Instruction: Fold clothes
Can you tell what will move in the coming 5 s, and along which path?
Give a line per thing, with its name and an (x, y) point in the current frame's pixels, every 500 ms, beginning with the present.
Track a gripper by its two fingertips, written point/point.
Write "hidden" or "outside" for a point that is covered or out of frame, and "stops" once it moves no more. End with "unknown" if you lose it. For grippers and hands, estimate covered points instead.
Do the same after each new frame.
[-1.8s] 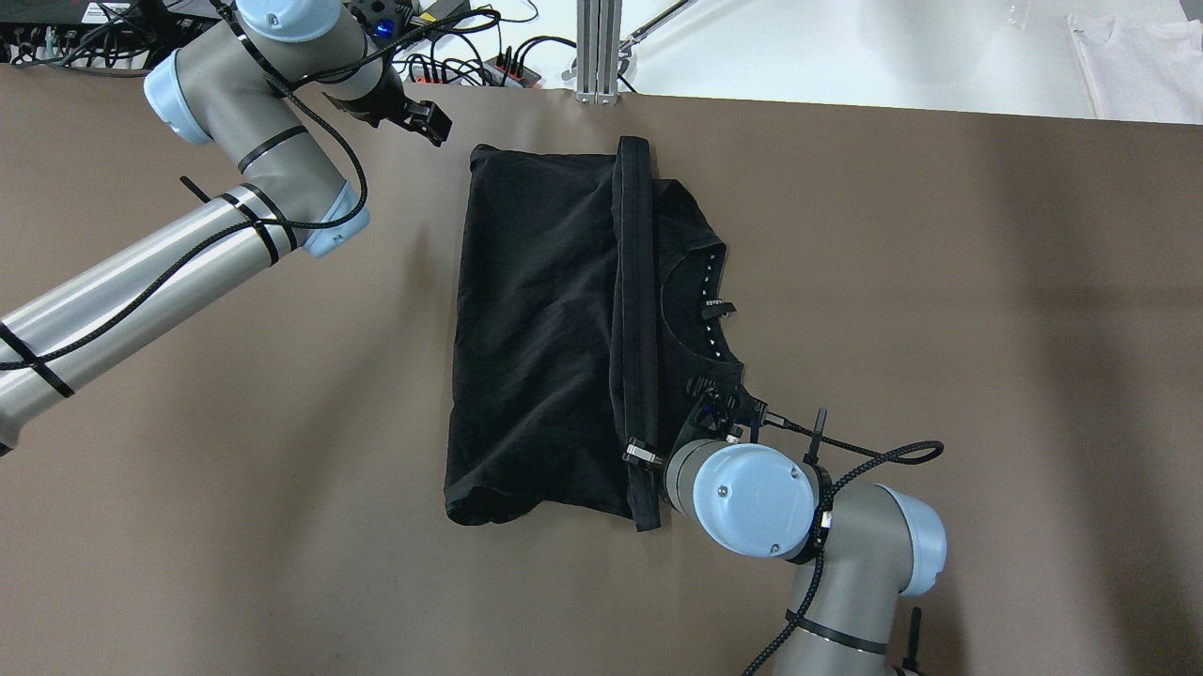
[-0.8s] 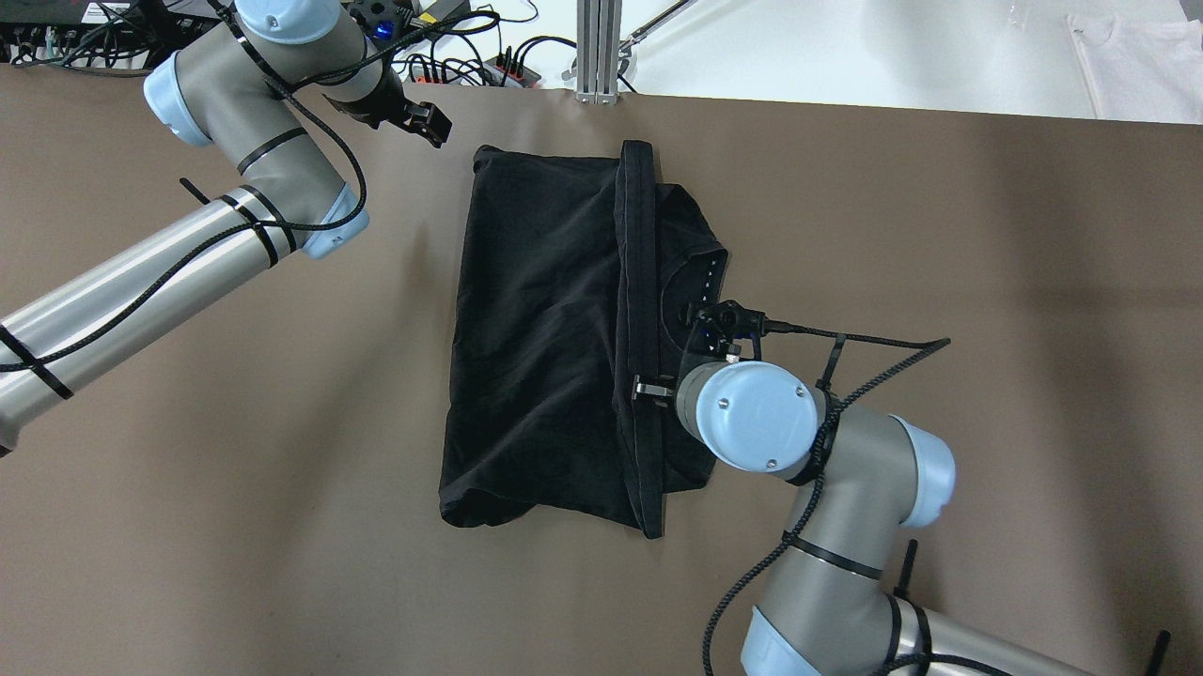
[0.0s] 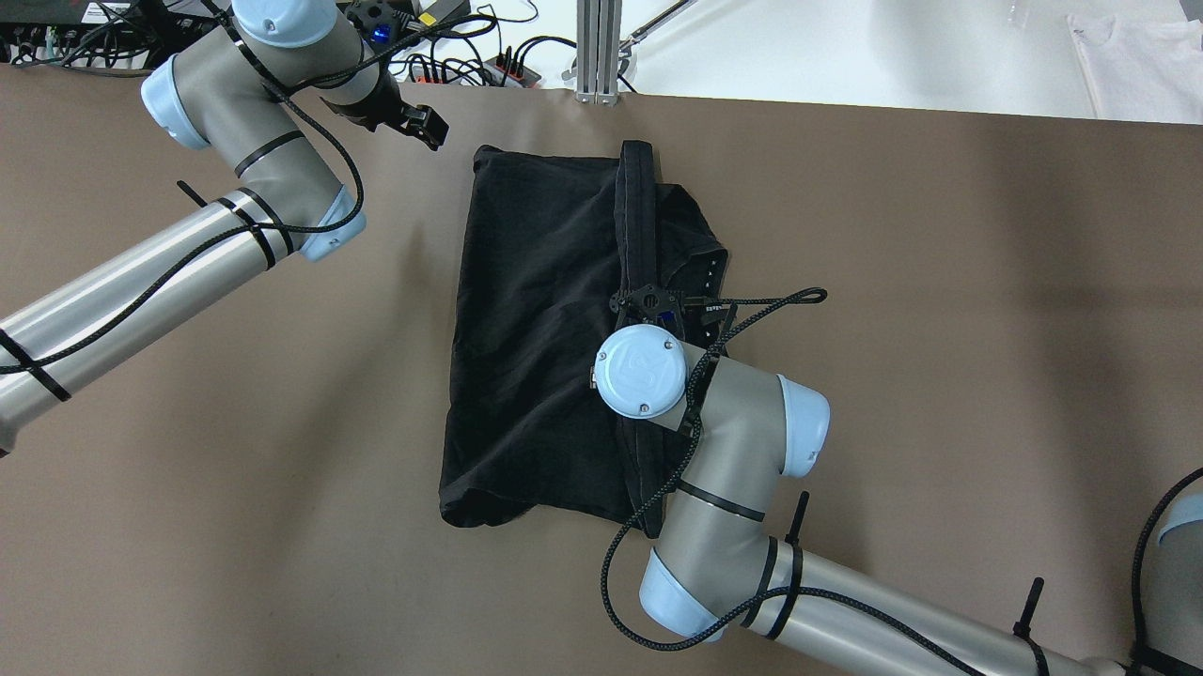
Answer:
black T-shirt: (577, 336) (577, 336) (577, 336) (577, 336) (579, 337) (593, 345) (606, 353) stops
robot's right gripper: (627, 383)/(683, 384) (643, 390)/(680, 389) (635, 387)/(660, 385) (601, 373)/(624, 373) (606, 382)/(641, 381) (648, 390)/(649, 389) (706, 407)/(710, 406) (659, 398)/(707, 395) (667, 429)/(737, 437) (648, 439)/(714, 445) (671, 451)/(737, 447)

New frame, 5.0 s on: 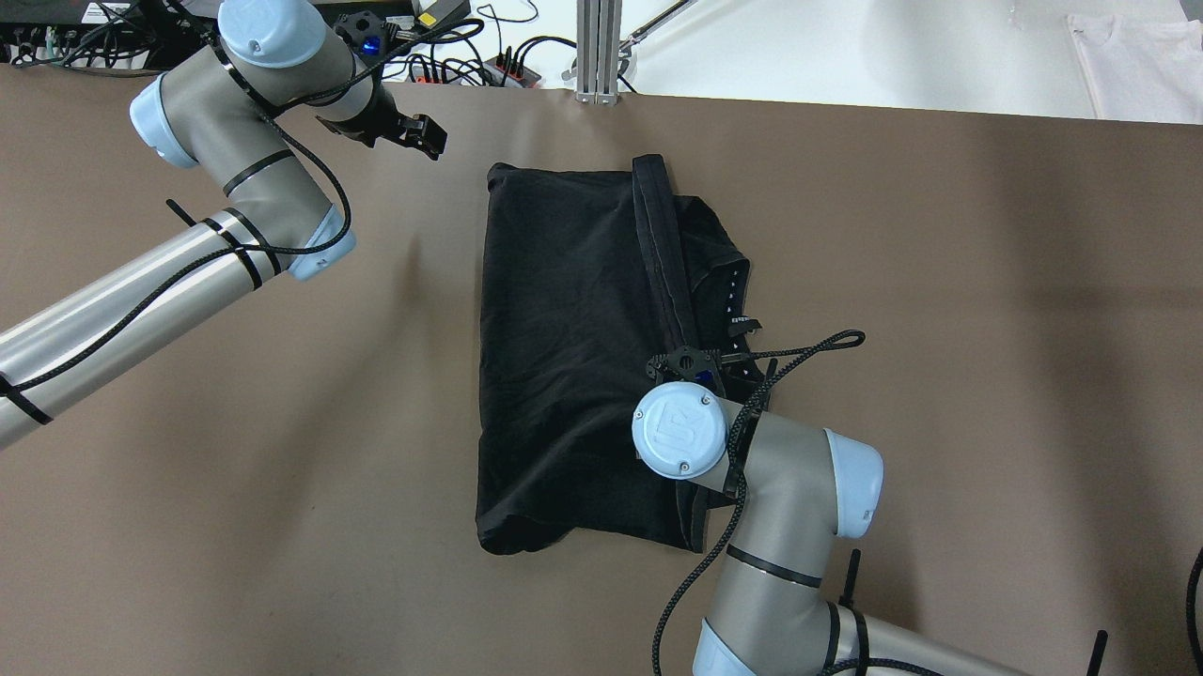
robot's right gripper: (673, 452)/(739, 447) (726, 464)/(793, 450) (752, 465)/(819, 450) (688, 430)/(757, 419) (660, 394)/(725, 380) (675, 401)/(733, 377) (704, 367)/(755, 341) (754, 362)/(801, 337) (702, 337)/(758, 317) (665, 317)/(721, 300) (670, 319)/(723, 297)

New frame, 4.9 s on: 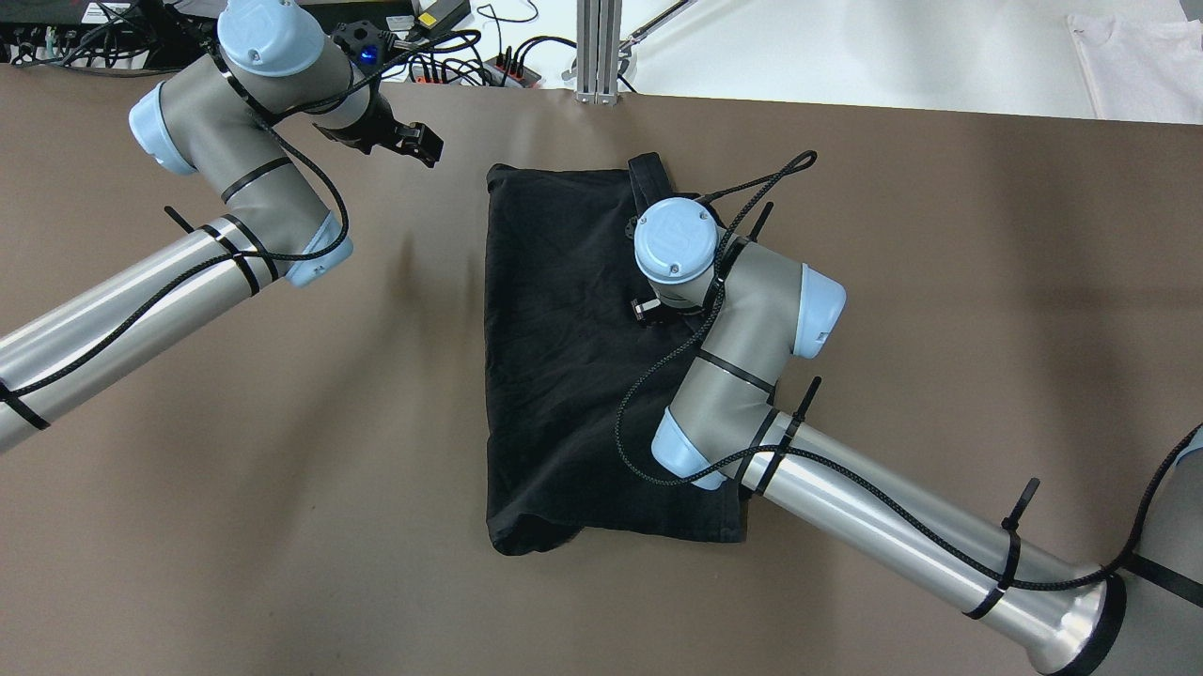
black T-shirt: (617, 357) (643, 347) (671, 336) (690, 329) stops
robot's left gripper: (373, 149)/(431, 161) (371, 149)/(429, 161) (371, 150)/(429, 162) (368, 154)/(426, 166) (368, 155)/(427, 167) (367, 154)/(425, 166) (364, 155)/(422, 167) (372, 152)/(431, 163) (419, 208)/(479, 209) (503, 350)/(563, 347) (541, 382)/(594, 380)
robot's right gripper: (666, 318)/(720, 297) (693, 307)/(745, 284) (781, 269)/(835, 246) (731, 240)/(791, 225) (725, 250)/(782, 230) (744, 250)/(792, 220) (791, 224)/(839, 194) (832, 217)/(884, 190) (801, 222)/(861, 206) (815, 243)/(877, 230) (815, 246)/(877, 233)

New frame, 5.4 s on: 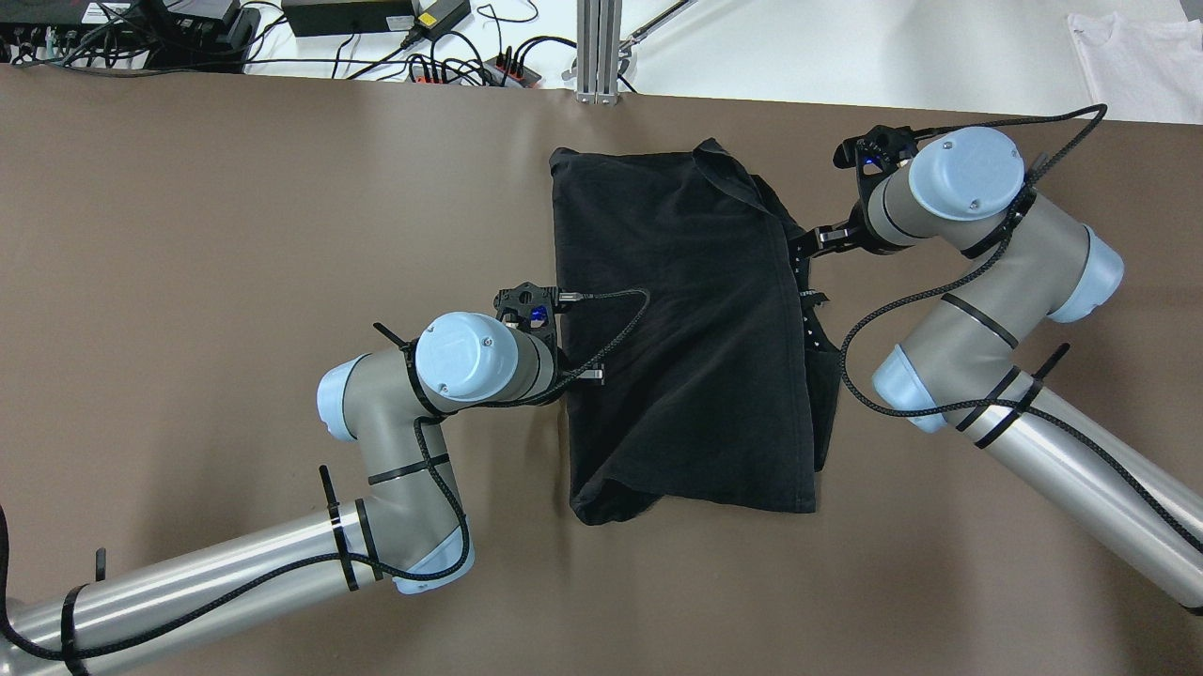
black T-shirt: (690, 329) (684, 327) (646, 335) (635, 337) stops
robot's left gripper: (558, 381)/(592, 381) (569, 370)/(570, 370) (518, 359)/(519, 359) (499, 357)/(519, 358) (445, 402)/(506, 392) (466, 477)/(526, 455) (465, 488)/(521, 462) (483, 500)/(521, 483) (507, 490)/(513, 488) (510, 479)/(512, 479) (509, 476)/(510, 476)
robot's right gripper: (817, 248)/(879, 235) (807, 257)/(868, 243) (766, 281)/(828, 270) (741, 312)/(805, 308) (698, 372)/(761, 395) (675, 391)/(734, 426) (679, 386)/(737, 421) (680, 384)/(738, 419) (696, 390)/(754, 424) (730, 406)/(785, 442) (713, 459)/(765, 497)

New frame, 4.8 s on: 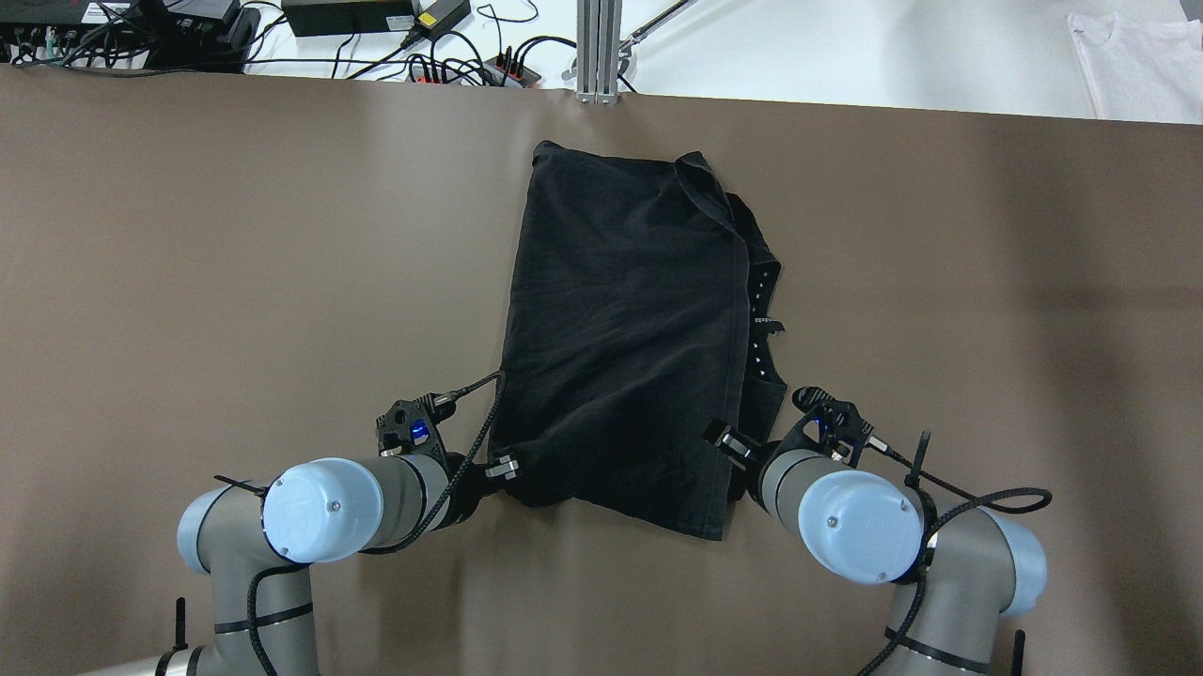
black T-shirt: (632, 338) (632, 338) (632, 338) (633, 340) (638, 361) (636, 405) (642, 360) (641, 347) stops
robot's left gripper: (509, 477)/(511, 476) (507, 477)/(508, 476) (504, 476)/(505, 475) (507, 473)/(508, 473) (516, 481)/(517, 480) (503, 469)/(505, 468) (538, 329)/(540, 329) (557, 248)/(559, 248) (530, 223)/(542, 220) (463, 156)/(522, 142) (299, 131)/(368, 129)
robot's right gripper: (721, 440)/(774, 478) (711, 468)/(761, 505) (710, 472)/(736, 494) (720, 474)/(723, 476) (711, 491)/(712, 492) (725, 526)/(727, 528) (745, 410)/(747, 411) (752, 330)/(754, 331) (744, 267)/(767, 282) (755, 201)/(815, 229) (881, 223)/(950, 228)

